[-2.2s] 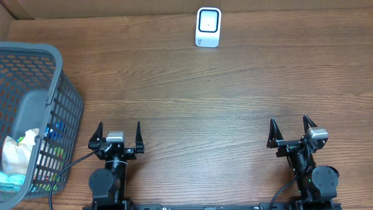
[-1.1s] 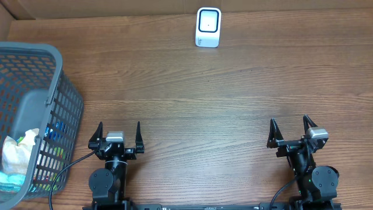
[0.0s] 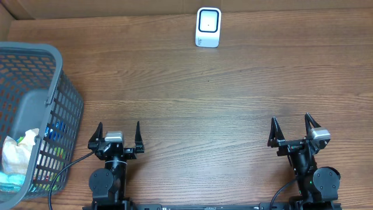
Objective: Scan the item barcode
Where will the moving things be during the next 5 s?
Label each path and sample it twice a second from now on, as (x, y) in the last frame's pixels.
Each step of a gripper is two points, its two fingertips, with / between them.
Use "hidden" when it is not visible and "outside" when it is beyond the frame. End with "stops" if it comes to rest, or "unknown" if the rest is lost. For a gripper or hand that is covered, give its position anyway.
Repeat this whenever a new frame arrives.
beige snack pouch: (20, 153) (20, 153) hidden hidden (20, 153) (20, 153) (20, 153) hidden (22, 140) (27, 148) (31, 147)
robot's left gripper: (103, 124)/(135, 123) (97, 121)/(131, 120) (84, 79)/(122, 78) (85, 58)/(122, 56) (1, 96)/(35, 63) (3, 163)/(15, 127) (26, 162)/(35, 131) (39, 150)/(39, 150) outside outside (18, 157)/(30, 126)
robot's right gripper: (274, 118)/(305, 115) (272, 119)/(303, 114) (274, 99)/(307, 92) (267, 66)/(299, 64) (262, 68)/(293, 67) (262, 76)/(292, 76) (261, 78)/(291, 77) stops

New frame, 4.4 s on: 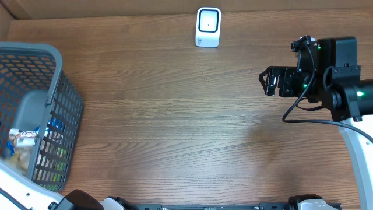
beige snack pouch: (27, 148) (30, 147) (33, 147) (25, 141) (32, 111) (105, 89) (157, 99) (171, 119) (174, 123) stops
robot's left gripper: outside (7, 154)/(19, 120) (36, 166)/(47, 141) (36, 149)/(36, 148) outside (128, 64)/(129, 64) (181, 106)/(184, 106) (162, 80)/(183, 78) outside/(16, 79) (6, 141)/(16, 109) (47, 142)/(53, 116)

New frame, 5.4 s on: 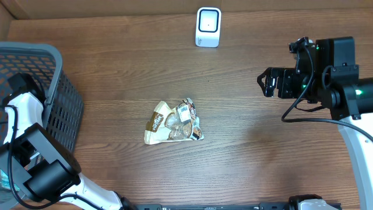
beige snack pouch: (174, 123) (174, 123) (174, 123) (174, 123) (174, 123) (175, 124) (179, 126) stops
blue Oreo pack: hidden hidden (27, 92) (64, 70) (132, 90) (145, 119) (145, 125) (145, 128) stops
green Haribo candy bag: hidden hidden hidden (38, 160) (38, 160) (38, 160) (38, 160) (38, 160) (38, 160) (38, 160) (40, 145)
robot's left gripper: (52, 136)/(56, 116) (53, 136)/(56, 124) (48, 117)/(48, 117) (40, 65)/(41, 65) (146, 97)/(147, 97) (138, 122)/(158, 123) (77, 67)/(104, 53) (7, 151)/(20, 117) (32, 167)/(44, 136) (47, 170)/(59, 143) (53, 154)/(54, 154)

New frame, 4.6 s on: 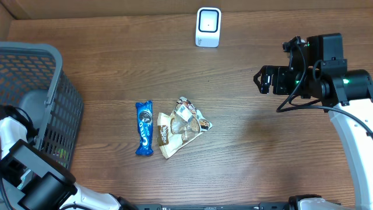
green Haribo candy bag: (38, 160) (40, 141) (42, 122) (43, 115) (43, 115) (43, 117) (43, 119) (44, 122) (45, 125) stops
robot's left gripper: (48, 169)/(60, 144) (54, 149)/(54, 149) outside outside/(7, 91) (36, 139)/(44, 113) (44, 140)/(48, 121) (50, 133)/(50, 133) (1, 113)/(1, 113) (0, 133)/(17, 100) (37, 145)/(53, 120) (40, 142)/(50, 123)

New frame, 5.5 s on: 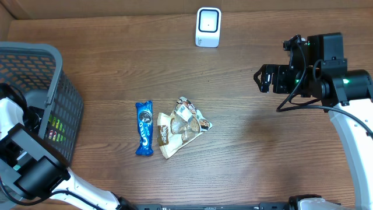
green Haribo candy bag: (42, 127) (45, 122) (45, 116) (46, 115) (46, 114) (46, 115) (46, 115) (45, 118) (45, 118) (45, 118) (37, 109)
robot's left gripper: (47, 134)/(47, 134) (32, 112)/(32, 112) outside/(6, 84) (29, 131)/(49, 108) (41, 133)/(61, 113) (54, 124)/(54, 124) (30, 107)/(30, 107) (8, 117)/(29, 89) (46, 124)/(62, 100) (55, 129)/(64, 116) (58, 129)/(58, 129)

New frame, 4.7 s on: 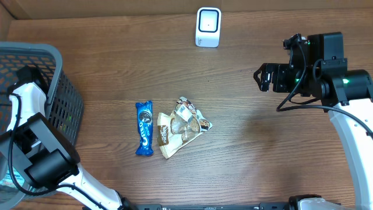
green Haribo candy bag: (45, 118) (31, 103) (52, 70) (130, 80) (174, 101) (178, 106) (181, 109) stops
robot's left gripper: (58, 125)/(59, 125) (38, 113)/(38, 113) (36, 78)/(37, 78) (143, 90)/(144, 90) (166, 114)/(185, 114) (90, 87)/(116, 76) (4, 148)/(22, 115) (12, 176)/(21, 144) (21, 178)/(33, 148) (24, 184)/(39, 157) (31, 167)/(32, 167)

